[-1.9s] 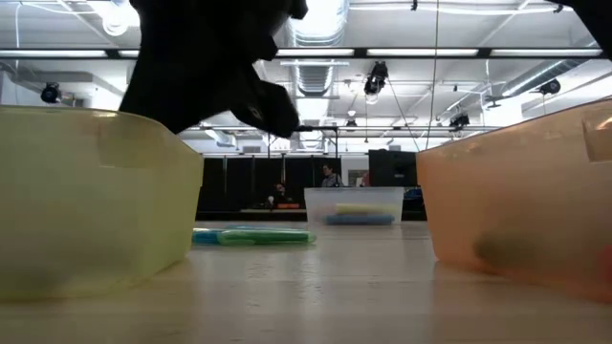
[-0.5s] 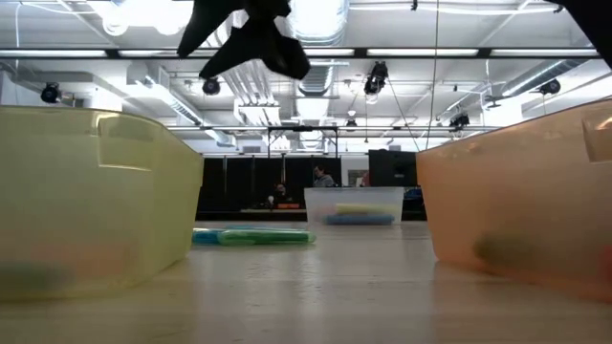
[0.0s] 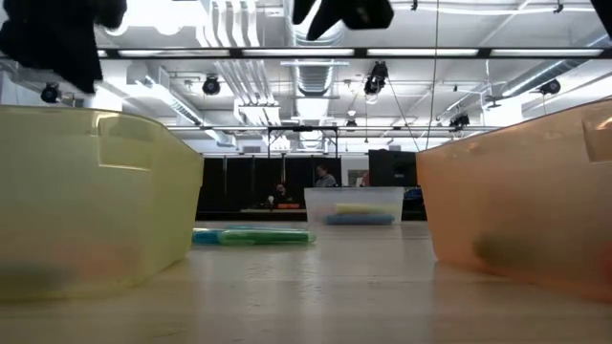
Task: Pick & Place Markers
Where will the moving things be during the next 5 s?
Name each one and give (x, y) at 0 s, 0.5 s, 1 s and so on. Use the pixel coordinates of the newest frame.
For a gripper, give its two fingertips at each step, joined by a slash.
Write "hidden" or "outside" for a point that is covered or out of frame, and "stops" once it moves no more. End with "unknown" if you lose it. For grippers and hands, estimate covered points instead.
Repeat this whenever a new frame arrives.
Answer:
robot's left gripper: (89, 83)/(96, 71) (108, 166)/(123, 160) (117, 203)/(131, 200) (110, 231)/(123, 230) (111, 238)/(119, 238) (115, 229)/(116, 229) (125, 162)/(127, 159) (73, 39)/(72, 31) outside outside (57, 18)/outside
robot's right gripper: (295, 29)/(307, 42) outside/(344, 2) outside outside outside outside (357, 10)/(360, 14) (354, 22)/(358, 25) (357, 33)/(361, 36) (358, 39)/(362, 42) (341, 50)/(344, 54)

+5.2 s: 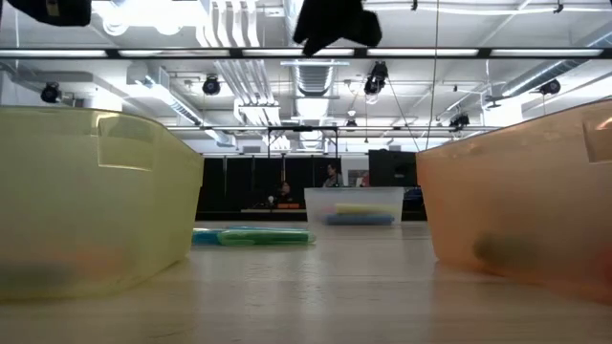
green marker: (267, 237) (267, 237) (267, 237) (267, 237) (268, 237) (273, 237) (268, 224) (243, 161) (159, 128) (76, 95) hidden
robot's right gripper: (298, 45)/(305, 55) (285, 94)/(291, 109) (276, 139)/(277, 153) (276, 222)/(278, 226) (283, 223)/(283, 225) (300, 248)/(298, 248) (300, 250)/(300, 250) (268, 168)/(269, 169) (174, 38)/(176, 41) (101, 111)/(107, 117) (91, 42)/(130, 82)

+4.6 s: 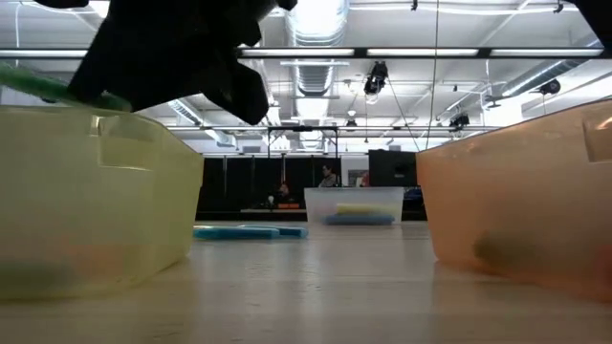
yellow marker: hidden hidden hidden hidden hidden hidden hidden (235, 228) (185, 183) (102, 106) (19, 30)
robot's left gripper: outside outside (108, 26)/outside (158, 67)/(159, 45) (207, 144)/(213, 132) (195, 202)/(194, 196) (195, 231)/(192, 230) (195, 231)/(194, 231) (183, 203)/(182, 202) (119, 96)/(118, 92) outside
robot's right gripper: (87, 103)/(100, 116) (113, 29)/(149, 69) outside outside outside outside outside outside outside outside outside

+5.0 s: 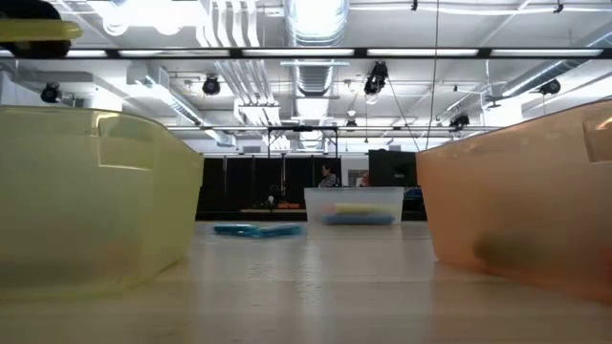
robot's left gripper: outside outside outside outside outside (62, 20)/outside (174, 103)/(166, 84) (223, 183)/(217, 177) (229, 199)/(221, 195) (236, 205)/(225, 205) (228, 223)/(214, 224)
robot's right gripper: outside outside (274, 12)/(280, 18) (278, 103)/(292, 111) (282, 154)/(300, 165) (254, 94)/(269, 107) outside outside outside outside outside

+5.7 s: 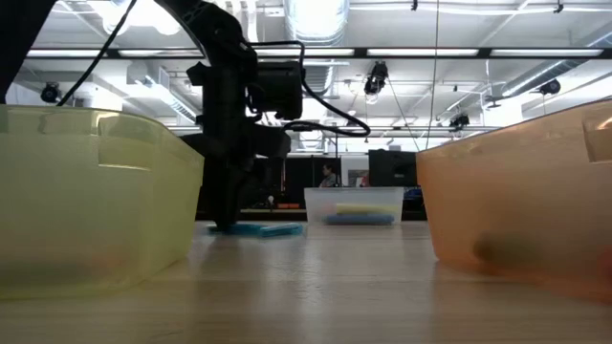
blue marker: (236, 229) (214, 192) (136, 121) (46, 80) (14, 103) hidden hidden hidden hidden hidden hidden
robot's left gripper: (224, 226)/(220, 226) (202, 208)/(201, 207) (139, 121)/(137, 118) outside outside (13, 114)/outside (11, 107)/outside (128, 92)/(121, 63) (217, 124)/(228, 106) (259, 183)/(273, 173) (275, 209)/(290, 204)

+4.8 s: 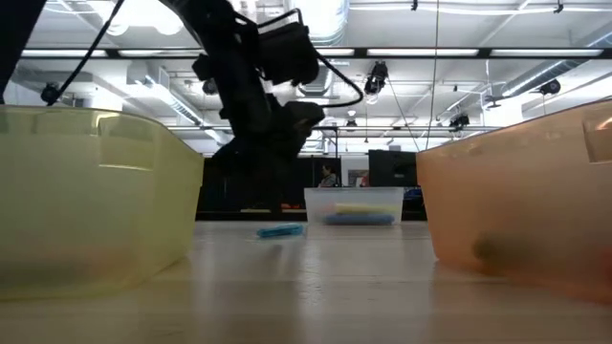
blue marker: (280, 230) (280, 230) (268, 229) (247, 217) (182, 151) (111, 58) hidden hidden hidden hidden hidden
robot's left gripper: (278, 204)/(293, 196) (274, 215)/(289, 210) (268, 232)/(280, 230) (256, 224)/(258, 224) (208, 160)/(208, 159) (94, 39)/(89, 32) (19, 47)/(2, 32) (51, 74)/(7, 39) outside outside outside
robot's right gripper: outside outside outside outside outside outside outside outside outside outside (355, 2)/(355, 8)

